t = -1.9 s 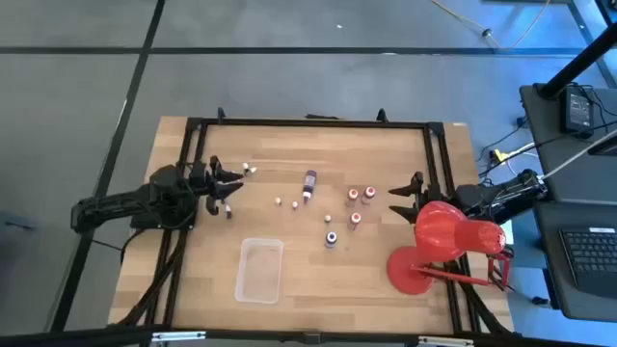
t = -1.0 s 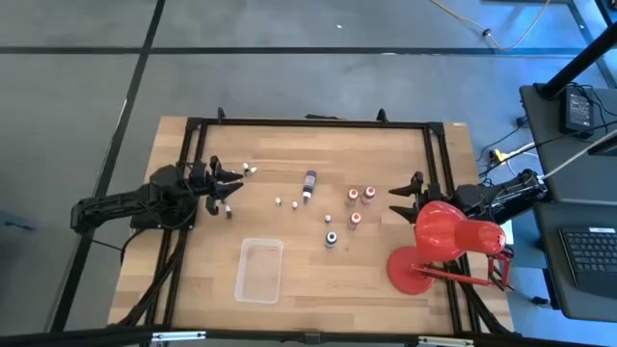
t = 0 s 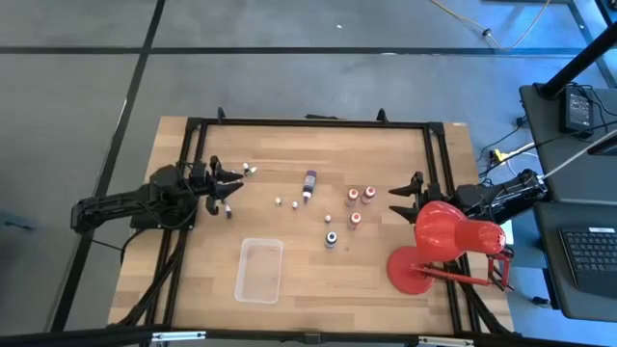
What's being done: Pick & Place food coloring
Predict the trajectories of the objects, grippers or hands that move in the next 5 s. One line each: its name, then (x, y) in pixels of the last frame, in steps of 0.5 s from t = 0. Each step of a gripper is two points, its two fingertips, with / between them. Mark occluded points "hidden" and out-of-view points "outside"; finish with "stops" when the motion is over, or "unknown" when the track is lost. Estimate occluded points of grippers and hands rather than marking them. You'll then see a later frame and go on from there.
robot's left gripper: (244, 177)/(244, 184) (244, 177)/(244, 184) (244, 177)/(244, 184) (244, 177)/(244, 184) (244, 177)/(244, 184) (244, 177)/(244, 184) (244, 176)/(244, 183) (244, 176)/(244, 182) (244, 178)/(244, 186) (244, 176)/(244, 189) (235, 166)/(242, 175)

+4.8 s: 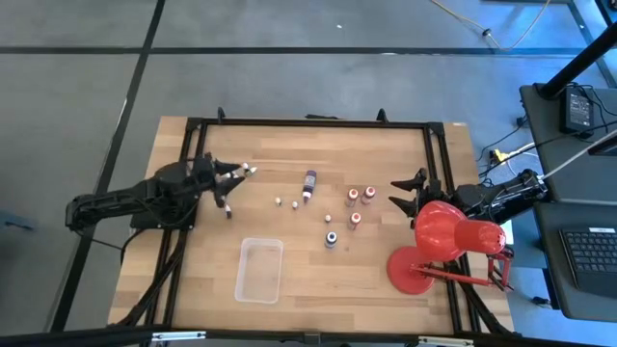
robot's left gripper: (241, 167)/(245, 177) (228, 169)/(237, 178) (220, 179)/(230, 187) (222, 182)/(233, 190) (222, 185)/(232, 192) (227, 185)/(233, 189) (228, 186)/(231, 189) (252, 190)/(253, 194) (259, 222)/(260, 225) (256, 245)/(256, 248) (253, 248)/(253, 252)

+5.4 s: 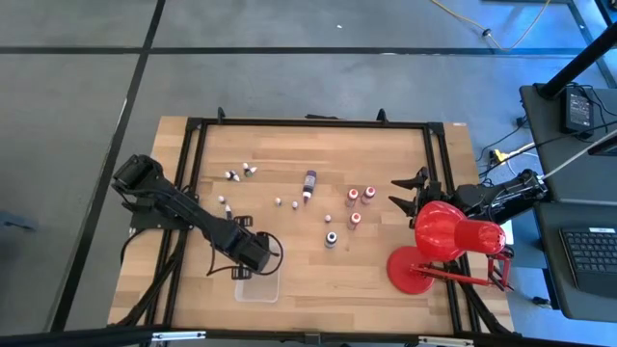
robot's left gripper: (250, 248)/(250, 252) (251, 246)/(250, 252) (250, 246)/(249, 252) (260, 211)/(259, 217) (261, 195)/(261, 200) (267, 215)/(267, 221) (272, 229)/(271, 237) (268, 235)/(266, 248) (265, 231)/(264, 244) (234, 200)/(244, 204) (235, 196)/(245, 200)
robot's right gripper: (388, 196)/(391, 182) (388, 196)/(391, 182) (388, 196)/(391, 182) (388, 196)/(391, 181) (388, 197)/(392, 181) (388, 206)/(389, 190) (391, 216)/(387, 201) (391, 216)/(387, 202) (391, 220)/(387, 206) (389, 211)/(388, 196) (390, 209)/(388, 194)

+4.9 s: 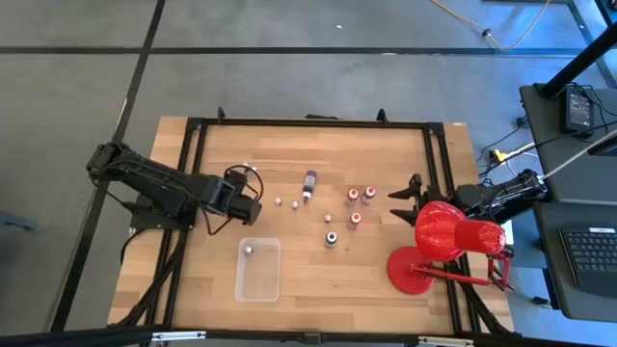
robot's left gripper: (235, 196)/(246, 201) (223, 206)/(234, 207) (222, 211)/(230, 210) (223, 213)/(231, 212) (224, 211)/(230, 211) (224, 212)/(229, 212) (225, 213)/(232, 212) (226, 212)/(232, 212) (227, 213)/(232, 213) (242, 204)/(246, 206) (243, 220)/(245, 224)

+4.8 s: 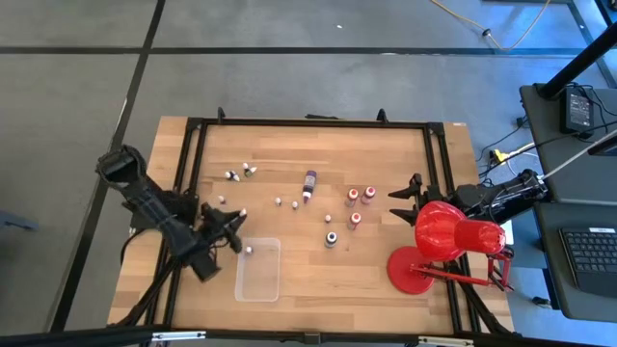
small white-capped food coloring bottle: (243, 214) (238, 222) (237, 221) (237, 220) (239, 220) (244, 221) (248, 222) (257, 219) (266, 216) (307, 223) (315, 221)
robot's left gripper: (243, 213)/(246, 217) (240, 219)/(241, 224) (238, 219)/(240, 223) (239, 218)/(241, 222) (241, 217)/(243, 221) (245, 217)/(248, 223) (249, 218)/(252, 223) (253, 215)/(256, 220) (269, 213)/(274, 218) (323, 223)/(324, 230) (311, 211)/(311, 218)
robot's right gripper: (389, 210)/(388, 195) (389, 209)/(388, 195) (389, 209)/(388, 194) (389, 209)/(388, 194) (395, 207)/(392, 192) (385, 212)/(383, 197) (374, 220)/(372, 204) (347, 233)/(345, 215) (322, 223)/(324, 205) (320, 218)/(323, 200) (321, 224)/(323, 206)

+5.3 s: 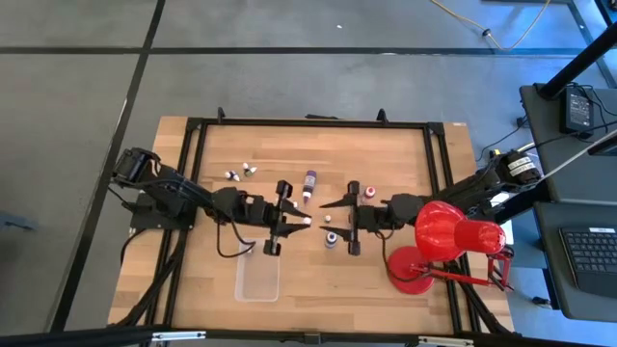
robot's left gripper: (311, 219)/(310, 225) (310, 220)/(309, 227) (309, 221)/(308, 229) (309, 223)/(307, 231) (309, 223)/(308, 230) (310, 223)/(308, 231) (310, 223)/(309, 230) (313, 224)/(311, 235) (301, 218)/(301, 232) (294, 220)/(294, 232) (299, 219)/(298, 231)
robot's right gripper: (319, 227)/(319, 208) (309, 232)/(308, 212) (302, 232)/(302, 217) (303, 233)/(302, 220) (305, 235)/(305, 221) (305, 230)/(305, 224) (304, 228)/(304, 222) (303, 229)/(303, 223) (303, 223)/(304, 218) (306, 228)/(307, 224) (306, 230)/(307, 225)

